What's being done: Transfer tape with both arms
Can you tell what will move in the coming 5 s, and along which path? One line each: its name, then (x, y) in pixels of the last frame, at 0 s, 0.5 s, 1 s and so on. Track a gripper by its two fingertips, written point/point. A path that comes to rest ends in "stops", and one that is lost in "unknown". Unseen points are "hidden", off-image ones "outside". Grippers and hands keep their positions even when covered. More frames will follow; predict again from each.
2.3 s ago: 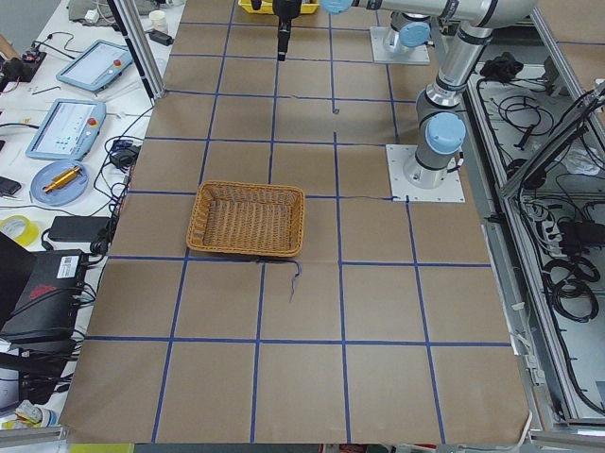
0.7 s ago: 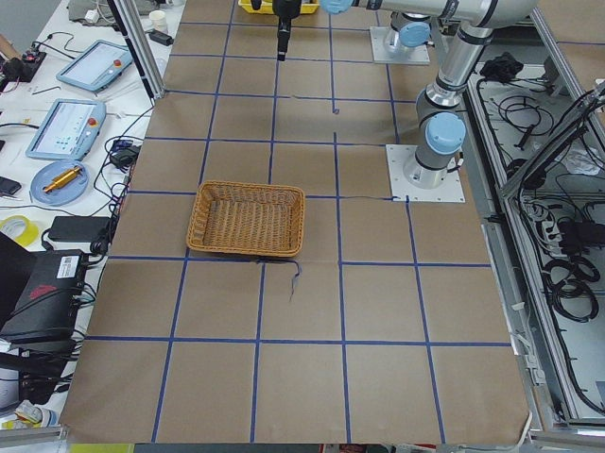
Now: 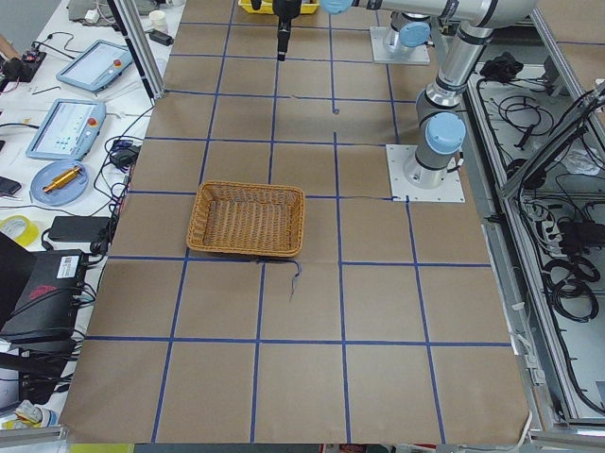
robot's right gripper: outside outside outside outside outside outside outside outside (278, 5)/outside (279, 4)/outside outside

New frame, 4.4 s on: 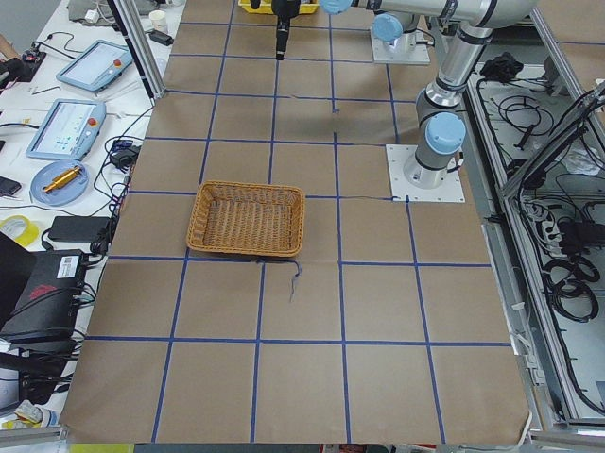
yellow tape roll: hidden hidden hidden hidden (251, 71) (257, 77) (264, 86) (270, 93) stops
robot's left gripper: (280, 60)/(281, 42) (281, 60)/(282, 41) (281, 60)/(282, 41) (281, 59)/(283, 41) (282, 59)/(283, 41) (282, 59)/(283, 41) (282, 59)/(283, 41) (281, 59)/(282, 40) (279, 71)/(277, 52) (286, 90)/(275, 76) (287, 94)/(271, 82)
robot's right gripper: (279, 5)/outside outside outside (263, 15)/(263, 12) (255, 70)/(256, 66) (257, 97)/(258, 94) (266, 97)/(267, 94) (267, 93)/(270, 86) (258, 47)/(264, 34) outside outside

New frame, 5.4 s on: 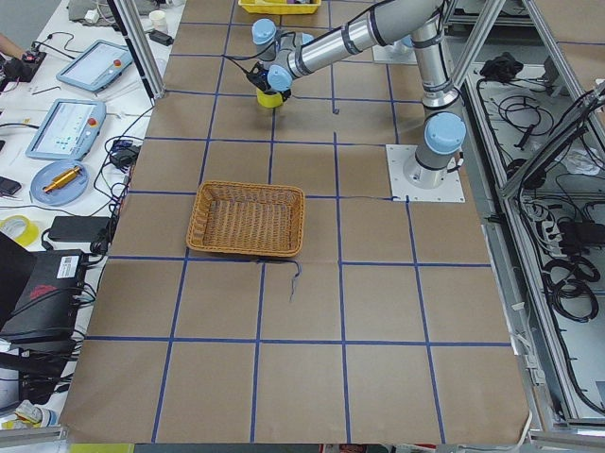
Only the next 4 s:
yellow tape roll: (269, 93) (266, 95) (260, 109) (250, 156) (248, 190) (249, 215) stops
robot's left gripper: (285, 100)/(271, 89) (278, 99)/(274, 95) (259, 110)/(259, 106) (243, 158)/(245, 153) (242, 212)/(245, 207) (244, 221)/(251, 210) (249, 159)/(261, 138) (272, 83)/(275, 64) (283, 61)/(285, 43)

